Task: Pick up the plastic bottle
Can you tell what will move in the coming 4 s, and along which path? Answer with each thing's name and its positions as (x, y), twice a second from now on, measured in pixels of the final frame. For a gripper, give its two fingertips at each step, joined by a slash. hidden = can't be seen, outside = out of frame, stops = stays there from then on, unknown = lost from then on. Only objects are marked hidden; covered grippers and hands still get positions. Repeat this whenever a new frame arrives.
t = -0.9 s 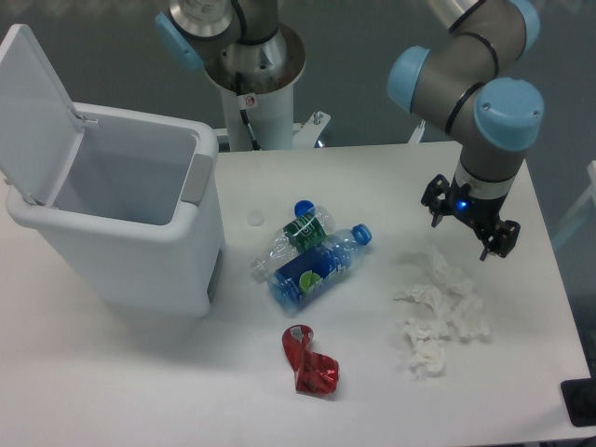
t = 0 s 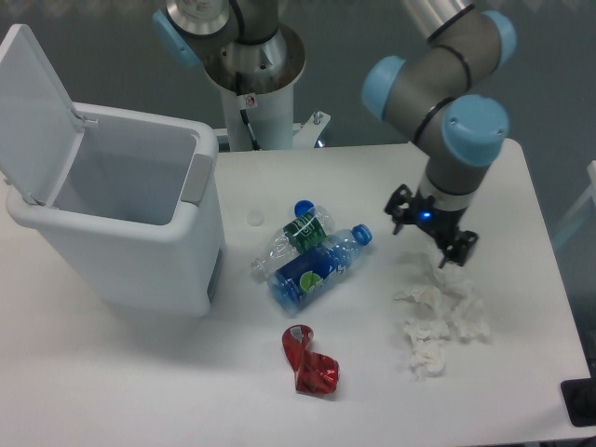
blue plastic bottle: (318, 268) (318, 268) (318, 269) (318, 271) (318, 277) (318, 280) (331, 286) (367, 293) (399, 296)
gripper: (445, 264)/(402, 234) (384, 265)/(348, 231) (363, 271)/(331, 236) (359, 270)/(330, 236) (354, 274)/(329, 246) (354, 275)/(330, 249) (363, 279)/(341, 256) (408, 282)/(382, 259) (460, 292)/(431, 269)

